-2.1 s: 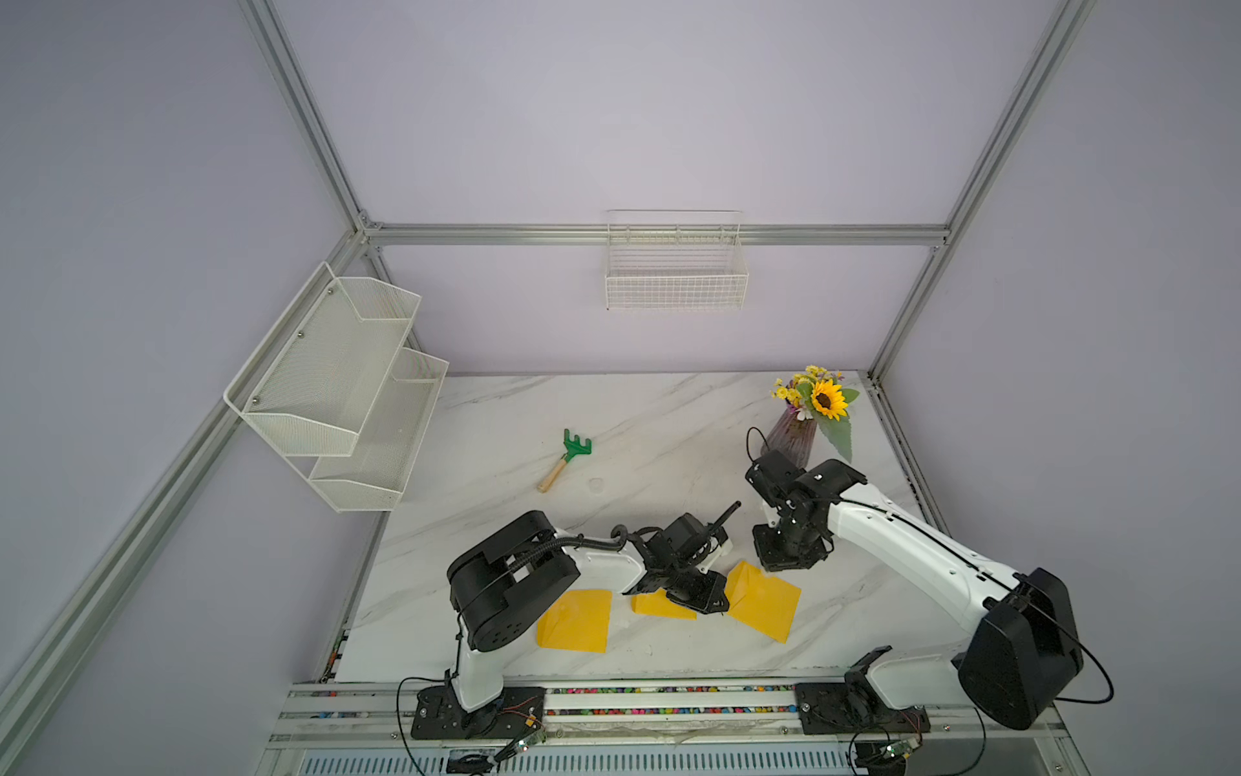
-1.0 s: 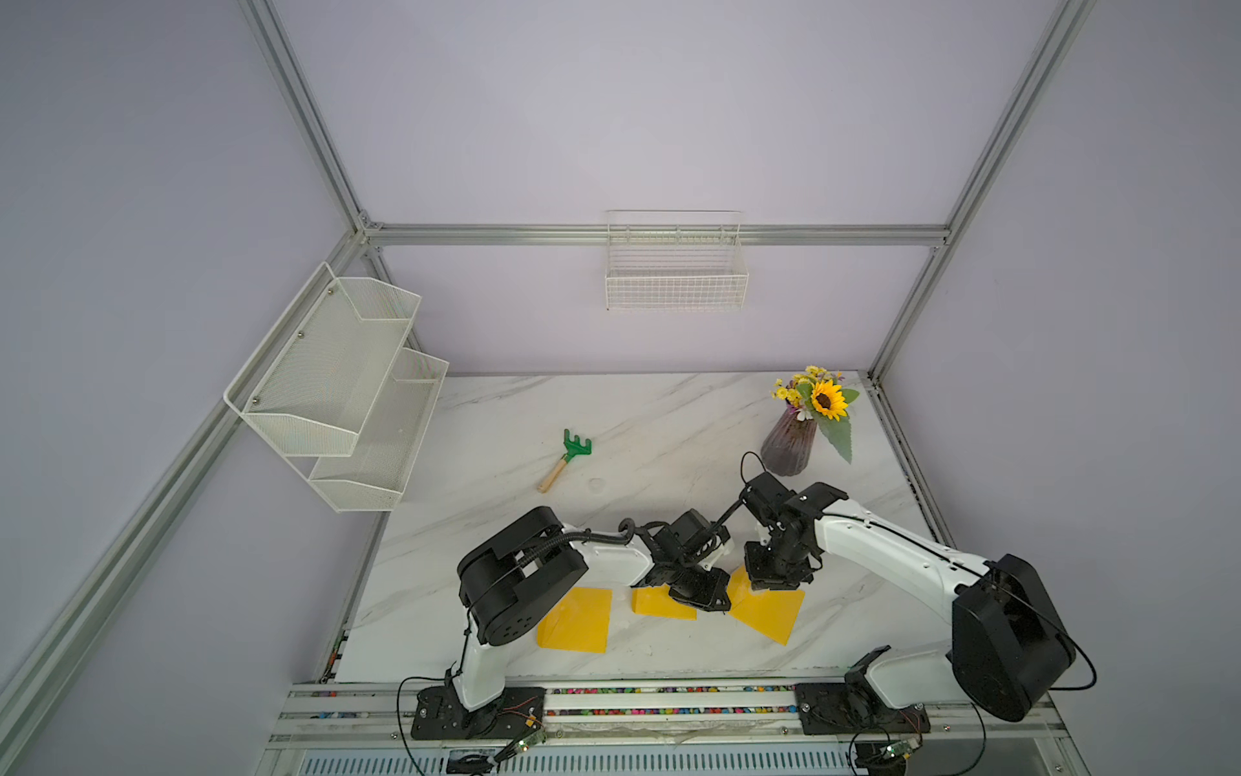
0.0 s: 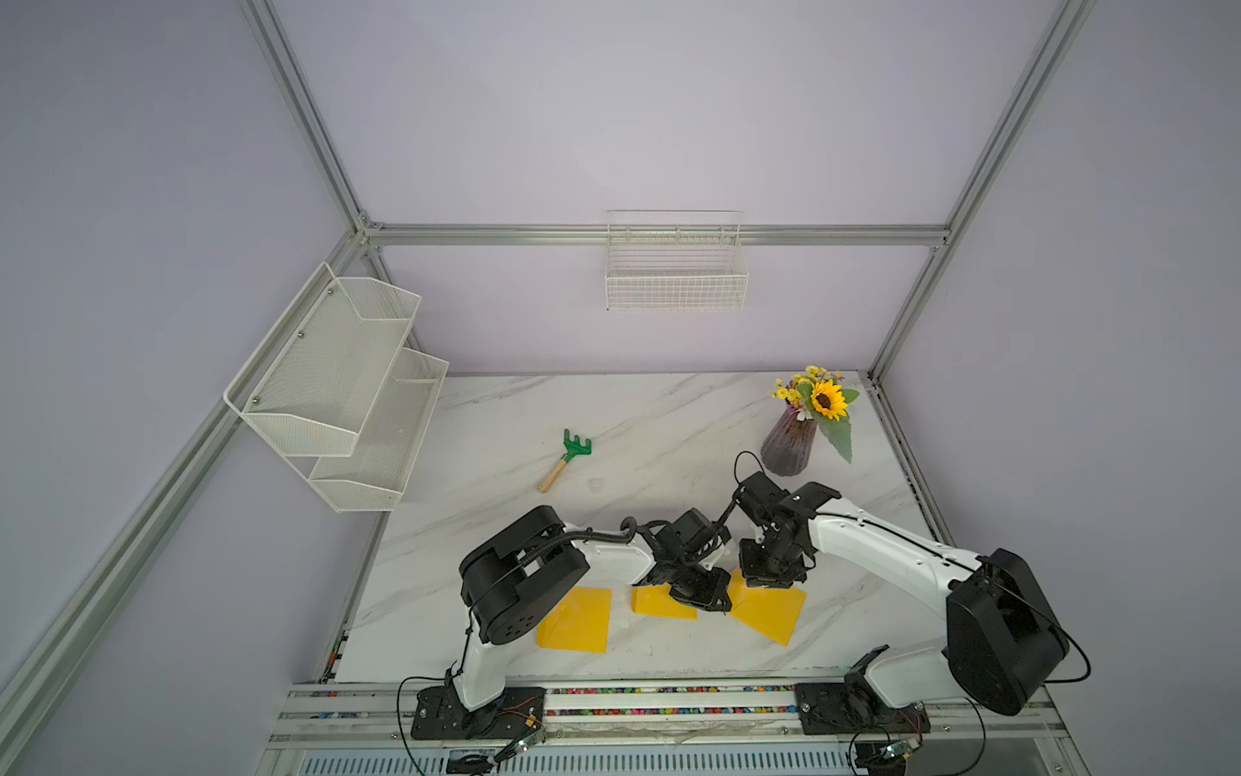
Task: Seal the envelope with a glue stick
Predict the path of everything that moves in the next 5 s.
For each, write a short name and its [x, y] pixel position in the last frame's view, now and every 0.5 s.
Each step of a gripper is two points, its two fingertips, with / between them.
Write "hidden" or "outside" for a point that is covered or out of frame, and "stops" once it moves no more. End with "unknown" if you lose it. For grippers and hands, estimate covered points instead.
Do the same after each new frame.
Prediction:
robot's right gripper: [753, 584]/[765, 585] [755, 594]/[768, 595] [766, 594]/[780, 594] [755, 599]/[768, 600] [748, 602]/[761, 604] [752, 604]/[766, 605] [767, 606]/[781, 605] [751, 605]/[764, 606] [743, 608]/[756, 610] [764, 607]/[777, 607] [757, 602]/[771, 603]

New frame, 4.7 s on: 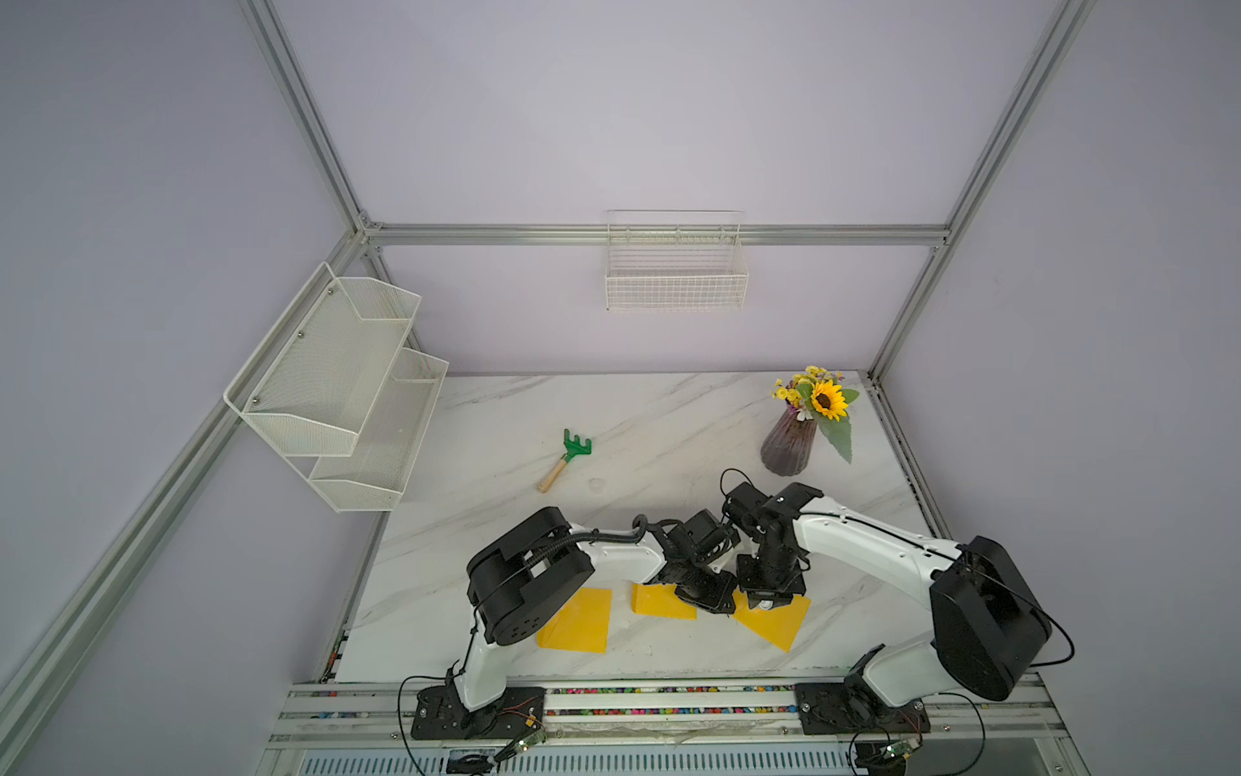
yellow envelope: [772, 611] [772, 611] [772, 611] [772, 609] [772, 608] [773, 609] [777, 614] [771, 607] [760, 590] stops
robot's left gripper: [733, 611]/[734, 611] [734, 611]/[734, 611] [734, 611]/[735, 611] [735, 612]/[736, 612] [736, 612]/[736, 613] [736, 612]/[736, 613] [736, 612]/[737, 612] [736, 610]/[737, 611] [717, 586]/[727, 591] [719, 550]/[732, 555] [720, 557]/[728, 560]
robot's right gripper: [751, 606]/[764, 607] [763, 600]/[776, 600] [758, 598]/[771, 598] [759, 595]/[773, 596] [759, 591]/[772, 593] [766, 597]/[780, 598] [761, 616]/[774, 618] [776, 598]/[789, 600] [796, 550]/[809, 555] [800, 511]/[812, 515] [795, 507]/[807, 511]

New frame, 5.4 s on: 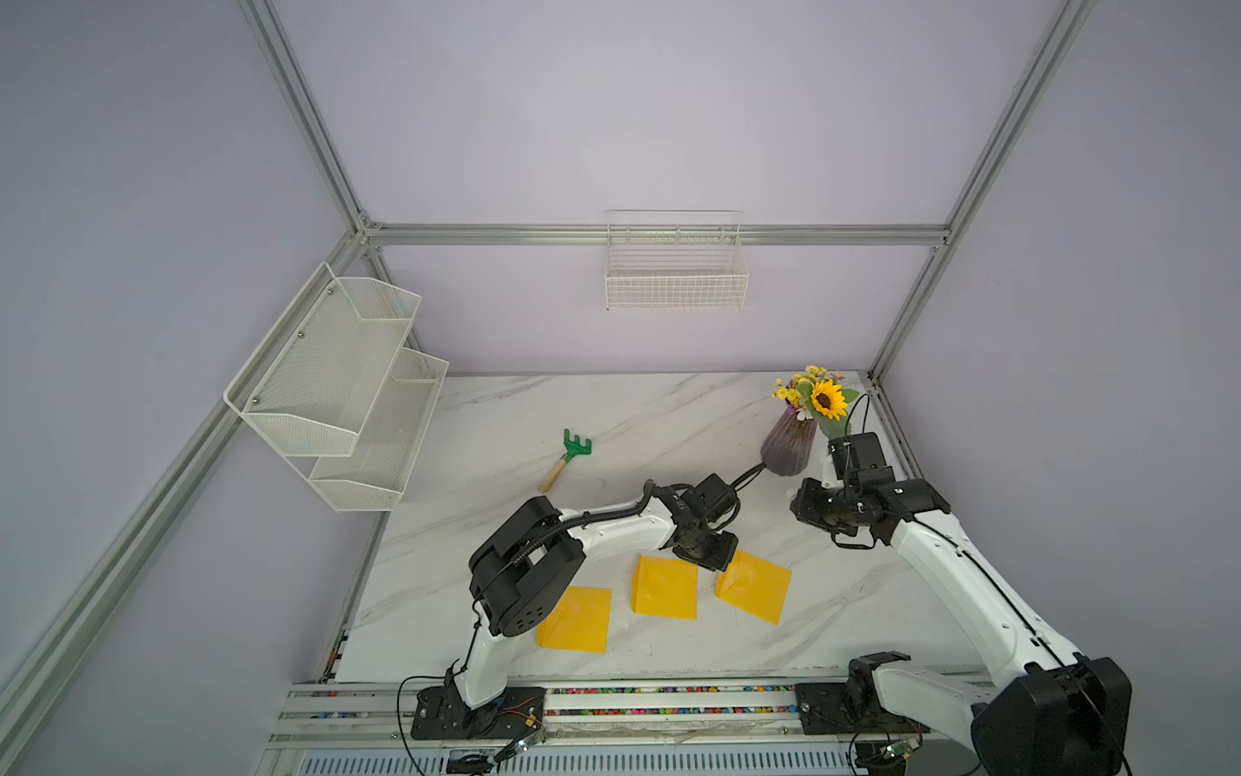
yellow envelope: [754, 586] [732, 558] stops
robot's left gripper: [723, 561]/[725, 562] [712, 535]/[713, 535] [694, 521]/[695, 521] [706, 526]/[707, 527] [712, 538]/[718, 540] [709, 537]/[723, 543] [709, 537]/[717, 539] [708, 539]/[712, 540] stops

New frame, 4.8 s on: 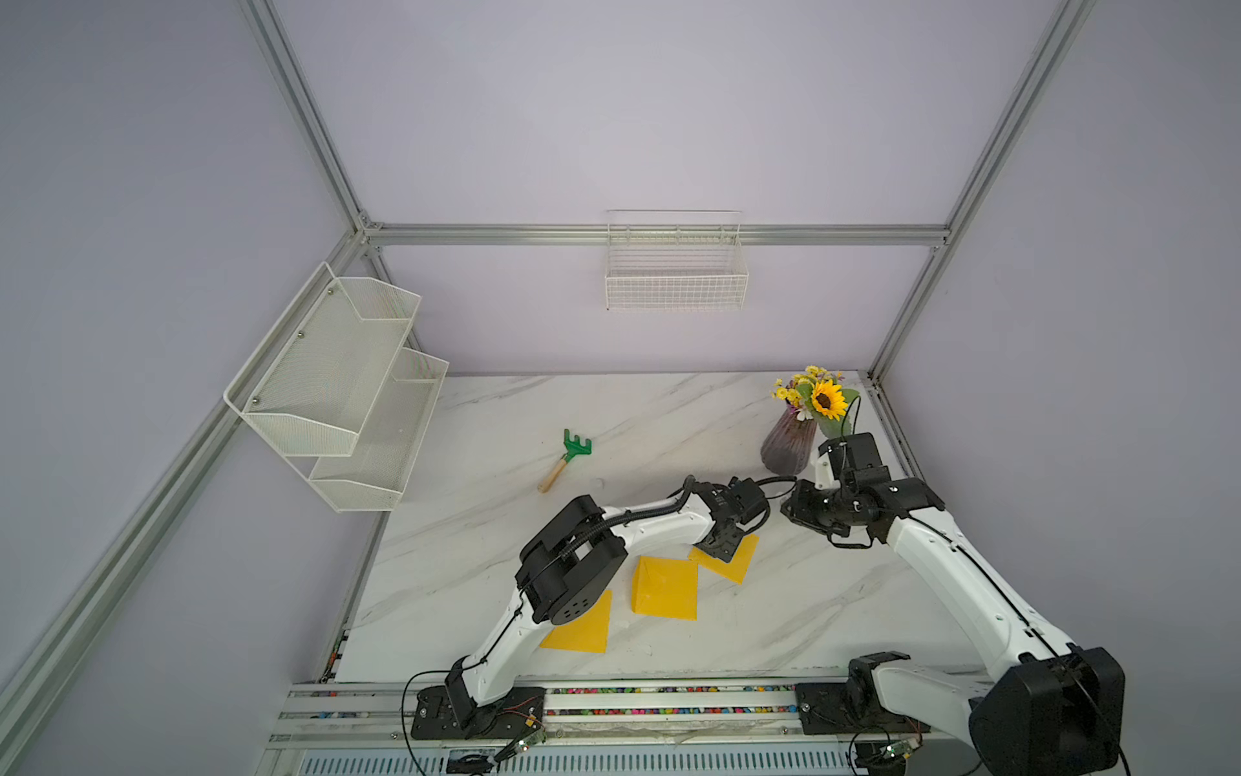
robot's left gripper: [705, 548]/[710, 551] [706, 539]/[711, 543] [699, 543]/[704, 546] [697, 545]/[702, 548] [716, 527]/[722, 531] [721, 516]/[728, 521] [713, 531]/[719, 535] [712, 534]/[717, 538] [714, 533]/[719, 536] [718, 526]/[722, 530] [714, 521]/[722, 526]

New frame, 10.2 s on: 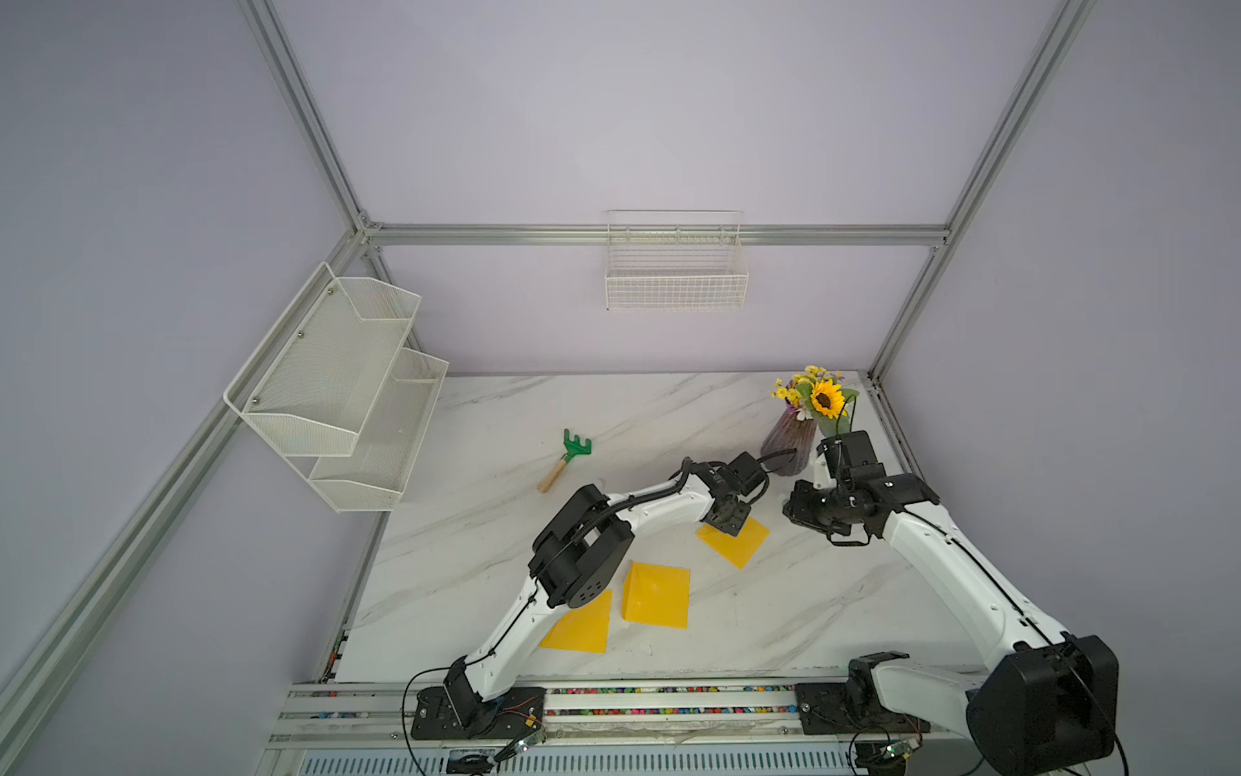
yellow envelope: [733, 537] [733, 537] [718, 516] [644, 466] stops
yellow envelope: [655, 596] [655, 596] [655, 596] [655, 596] [655, 596] [655, 596] [655, 596] [655, 596] [696, 571] [731, 565] [737, 566]
robot's left gripper: [719, 513]/[727, 518] [718, 514]/[727, 520] [704, 495]/[713, 499] [628, 449]/[640, 451] [623, 443]/[641, 445] [618, 553]/[636, 557] [613, 610]/[627, 612] [622, 614]/[626, 615] [661, 584]/[662, 584] [705, 574]/[706, 575] [702, 558]/[718, 571]
robot's right gripper: [785, 511]/[797, 514] [785, 511]/[797, 514] [785, 511]/[797, 514] [785, 511]/[797, 515] [786, 511]/[797, 515] [782, 510]/[793, 513] [780, 508]/[791, 511] [780, 508]/[791, 511] [773, 514]/[784, 517] [761, 540]/[773, 543] [764, 557]/[777, 560]

